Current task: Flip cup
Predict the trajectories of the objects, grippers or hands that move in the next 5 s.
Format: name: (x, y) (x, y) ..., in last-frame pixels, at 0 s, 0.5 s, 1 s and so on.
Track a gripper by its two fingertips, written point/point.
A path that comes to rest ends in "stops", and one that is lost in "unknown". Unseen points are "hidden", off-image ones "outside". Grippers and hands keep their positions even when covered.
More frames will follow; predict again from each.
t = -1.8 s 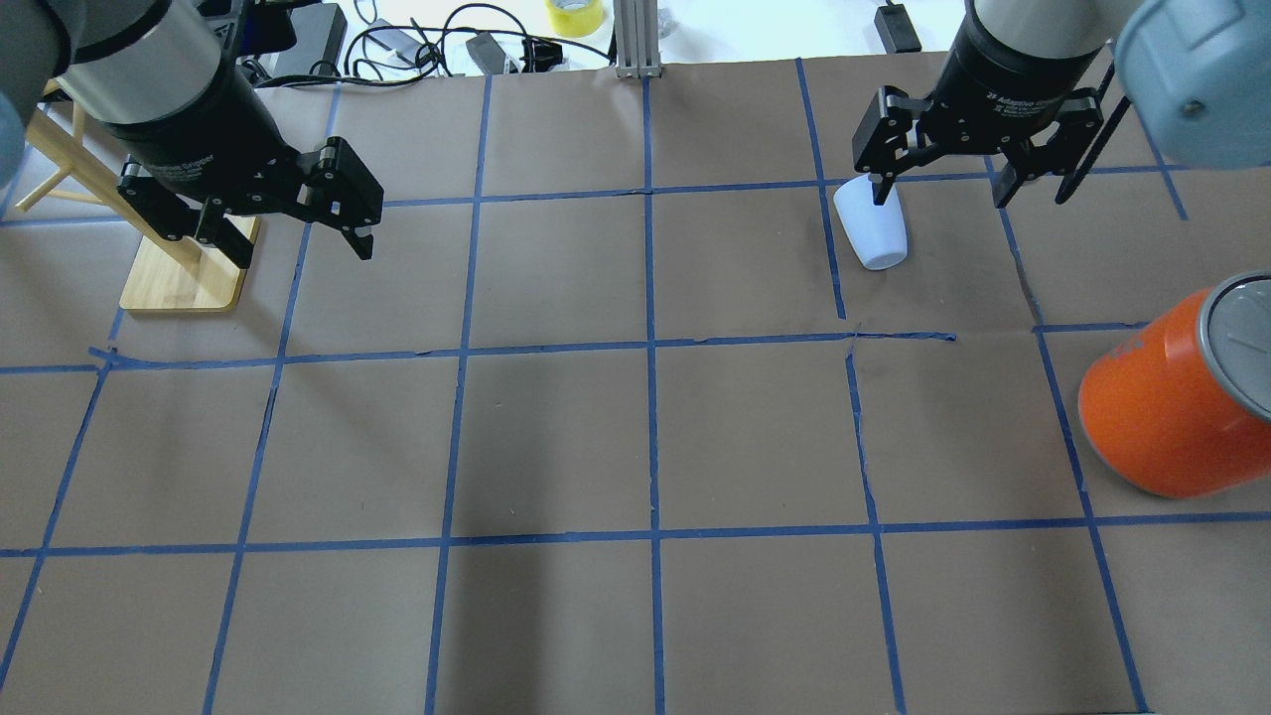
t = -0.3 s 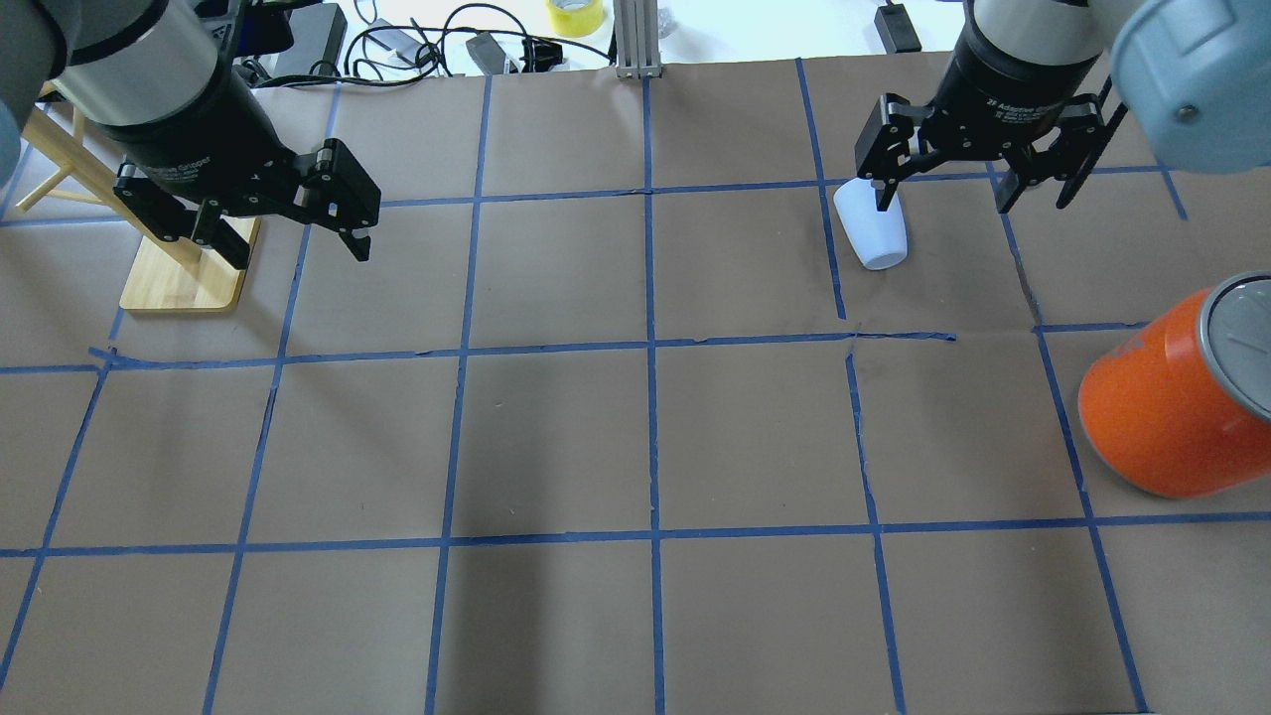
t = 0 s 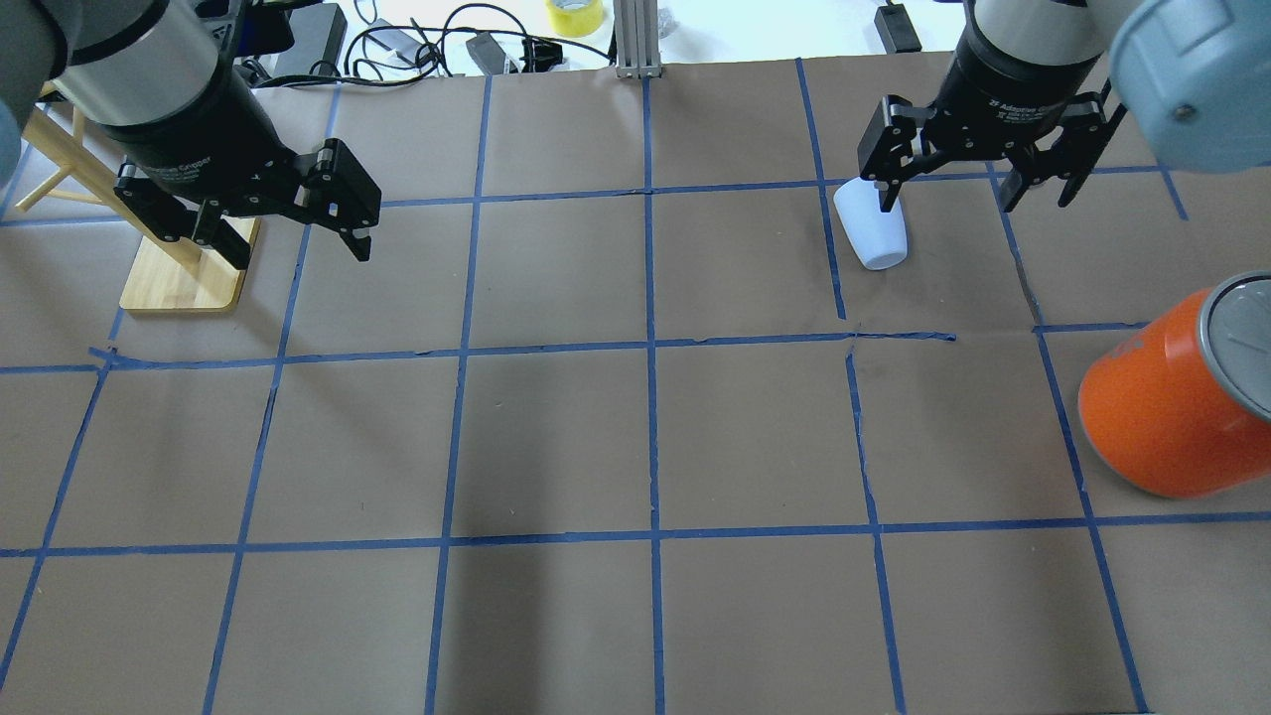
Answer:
pale blue cup: (872, 222) (872, 222) (872, 222) (872, 222) (871, 222) (869, 217) (867, 212) (833, 204) hidden hidden hidden
robot's right gripper: (889, 203)/(999, 203) (884, 206)/(987, 203) (838, 185)/(919, 182) (843, 196)/(914, 190) (842, 220)/(909, 215) (840, 225)/(904, 219) (842, 205)/(897, 199) (806, 199)/(856, 173) (686, 220)/(718, 173) (605, 269)/(610, 212) (566, 308)/(558, 252)

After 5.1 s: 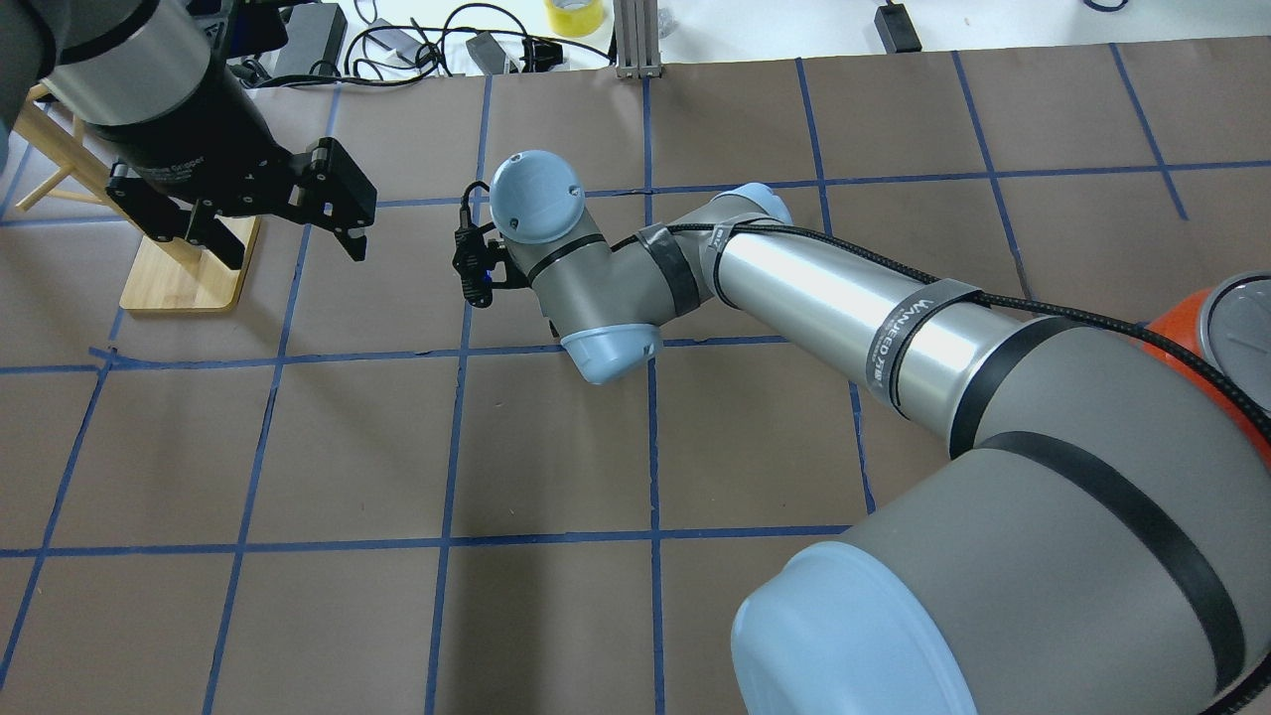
robot's left gripper: (246, 261)/(357, 251) (245, 261)/(357, 251) (245, 260)/(357, 250) (245, 258)/(357, 247) (220, 249)/(329, 235) (264, 241)/(349, 211) (368, 260)/(425, 224) (450, 281)/(490, 241) (501, 299)/(527, 252) (542, 316)/(564, 267) (569, 285)/(576, 267)
robot's right gripper: (564, 314)/(555, 259) (560, 331)/(550, 276) (551, 347)/(543, 285) (549, 341)/(546, 275) (559, 306)/(566, 234) (679, 220)/(729, 161) (825, 171)/(912, 148) (853, 173)/(951, 169) (858, 186)/(956, 183) stops

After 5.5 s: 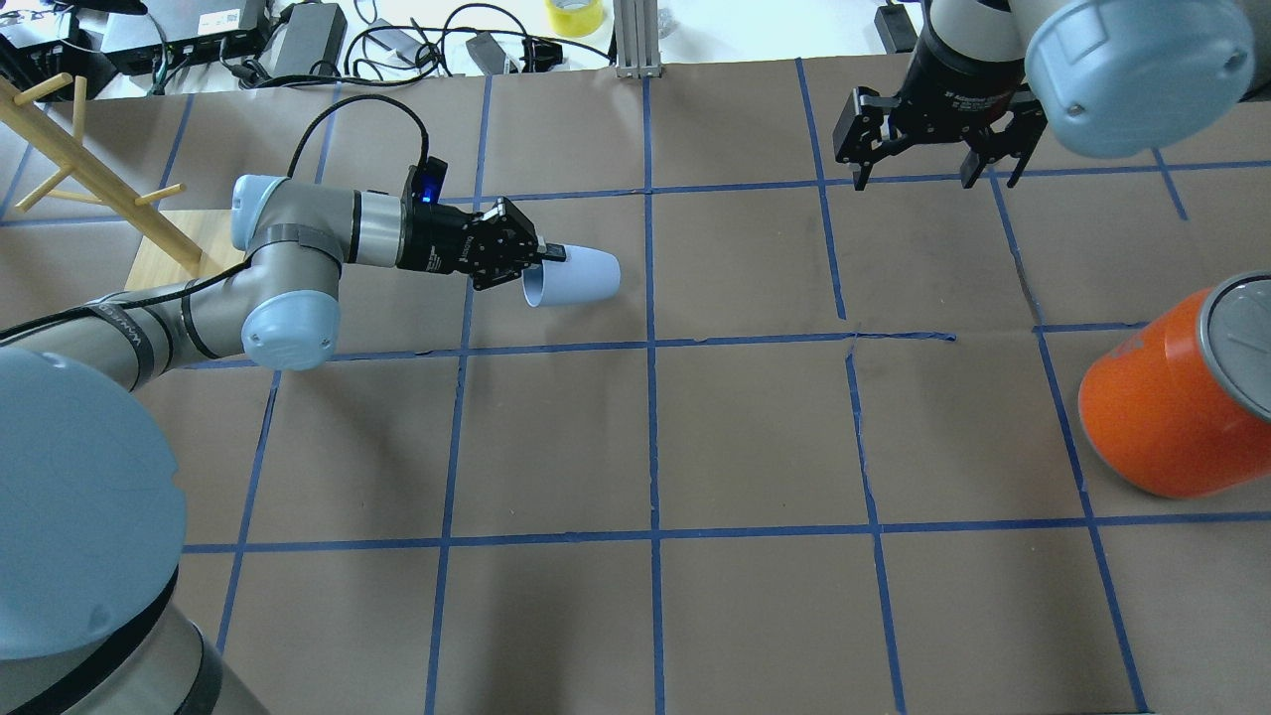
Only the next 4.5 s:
pale blue cup: (570, 276) (498, 218) (381, 194) (353, 218) (367, 230) stops
robot's left gripper: (563, 256)/(564, 253) (498, 188)/(500, 186) (400, 182)/(404, 181) (372, 213)/(376, 213) (363, 228)/(387, 229) (314, 187)/(390, 191) (246, 166)/(341, 168) (235, 188)/(337, 191) (312, 196)/(413, 205) (287, 197)/(393, 205)

